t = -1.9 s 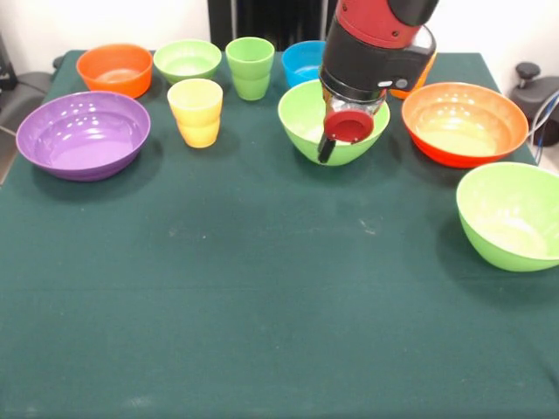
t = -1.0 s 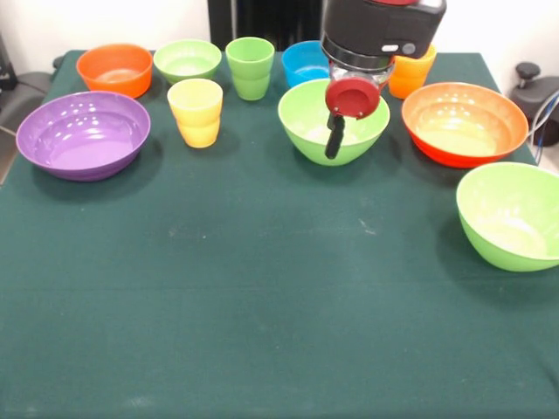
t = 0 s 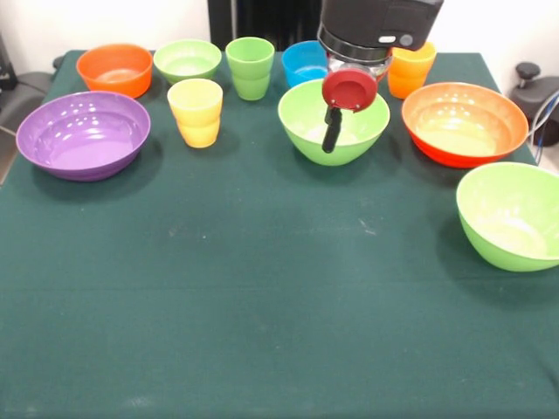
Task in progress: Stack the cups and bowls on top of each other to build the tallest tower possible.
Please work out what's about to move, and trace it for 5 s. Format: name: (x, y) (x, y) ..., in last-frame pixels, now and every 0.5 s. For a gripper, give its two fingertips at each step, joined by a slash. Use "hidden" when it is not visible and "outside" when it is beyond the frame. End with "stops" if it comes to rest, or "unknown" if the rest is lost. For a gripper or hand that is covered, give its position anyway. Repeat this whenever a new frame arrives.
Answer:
large green bowl: (334, 122) (334, 122) (334, 122) (334, 122) (339, 120) (341, 115) (342, 112) stops
robot gripper: (327, 151)/(328, 122) (326, 155)/(328, 127) (333, 164)/(334, 136) (340, 172)/(339, 145) (334, 172)/(334, 146) (329, 161)/(330, 135) (328, 155)/(330, 130) (328, 153)/(330, 128) (333, 145)/(335, 119) (338, 139)/(340, 112) (339, 140)/(341, 113)

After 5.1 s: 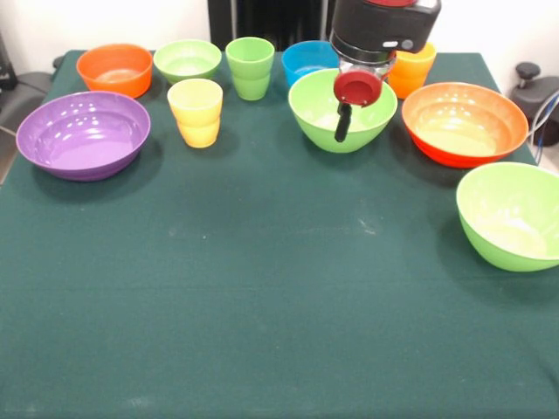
large green bowl: (342, 110) (342, 110) (342, 110) (342, 110) (342, 110) (342, 106) (344, 109) (344, 109) (343, 109) (340, 111) (328, 116)
robot gripper: (339, 141)/(341, 113) (343, 137)/(344, 111) (344, 127)/(345, 101) (343, 128)/(344, 103) (338, 133)/(340, 107) (333, 145)/(334, 120) (329, 153)/(331, 128) (329, 159)/(331, 134) (333, 152)/(335, 139) (330, 150)/(332, 140) (319, 154)/(320, 143)

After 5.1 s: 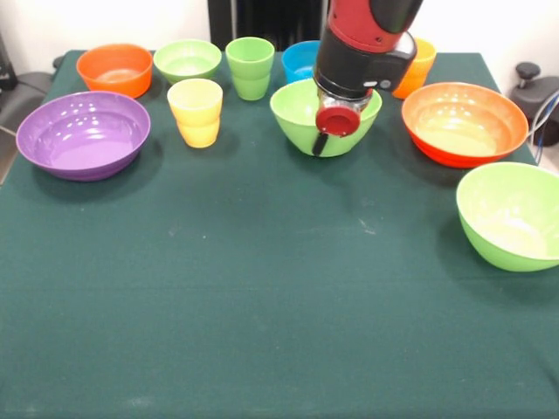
large green bowl: (326, 117) (314, 121) (311, 138) (303, 145) (303, 160) stops
robot gripper: (316, 155)/(318, 144) (309, 154)/(311, 143) (302, 165)/(304, 155) (295, 172)/(297, 161) (283, 179)/(282, 148) (265, 171)/(262, 140) (230, 175)/(235, 143) (254, 173)/(253, 141) (301, 177)/(293, 144) (331, 189)/(322, 156) (326, 190)/(319, 157)

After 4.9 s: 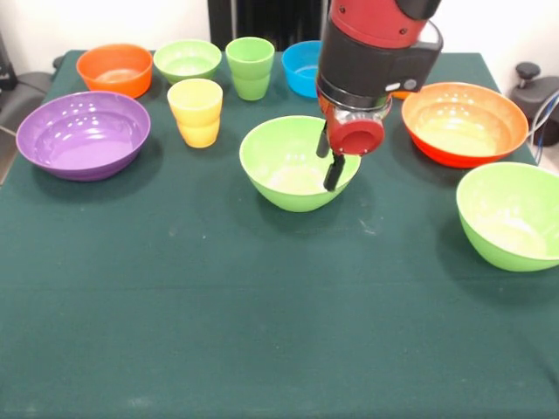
large green bowl: (300, 163) (300, 163) (300, 163) (300, 163) (295, 158) (280, 160) (274, 167) (267, 194) (243, 241) (287, 295) (373, 288)
robot gripper: (328, 189)/(321, 156) (316, 192)/(310, 159) (305, 212)/(298, 181) (300, 221)/(293, 190) (292, 214)/(291, 199) (277, 208)/(277, 196) (277, 213)/(276, 201) (283, 239)/(280, 227) (281, 264)/(278, 253) (334, 290)/(328, 280) (417, 255)/(408, 250)

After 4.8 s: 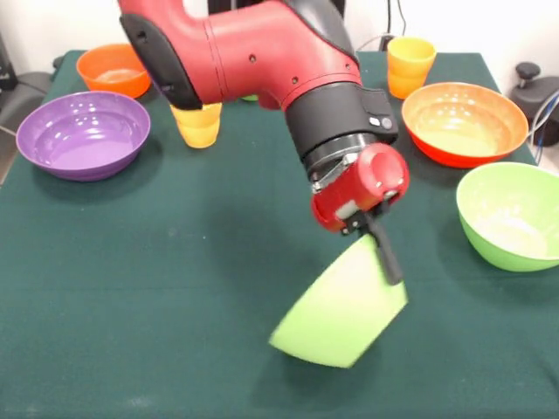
large green bowl: (341, 307) (421, 259) (502, 204) (532, 203) (530, 231) (512, 242) (468, 247) (408, 255) (405, 256) (417, 254) (446, 272)
large green bowl: (519, 216) (519, 216) (526, 214) (529, 222) (531, 234) (526, 233) (532, 235) (551, 250) (554, 255) stops
robot gripper: (396, 282)/(388, 275) (448, 214)/(439, 213) (504, 143)/(494, 146) (532, 169)/(522, 171) (527, 230)/(517, 226) (507, 248)/(498, 241) (459, 255)/(451, 248) (399, 262)/(394, 255) (407, 260)/(402, 253) (432, 250)/(426, 244) (455, 231)/(440, 242)

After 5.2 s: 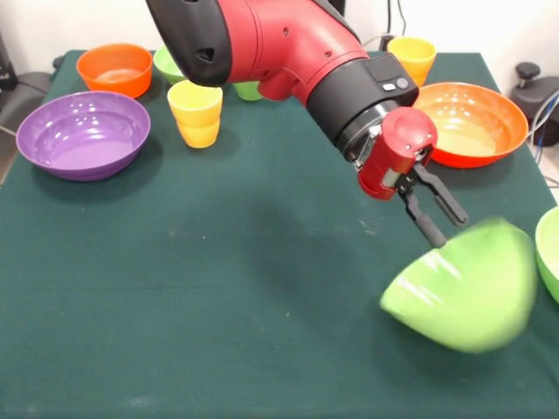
large green bowl: (464, 286) (494, 323) (500, 331) stops
robot gripper: (464, 222)/(441, 244) (465, 218)/(441, 242) (464, 217)/(440, 242) (365, 265)/(352, 261) (321, 242)/(307, 220) (369, 248)/(347, 225) (362, 258)/(339, 235) (344, 249)/(322, 223) (381, 245)/(355, 218) (415, 253)/(384, 225) (436, 263)/(403, 234)

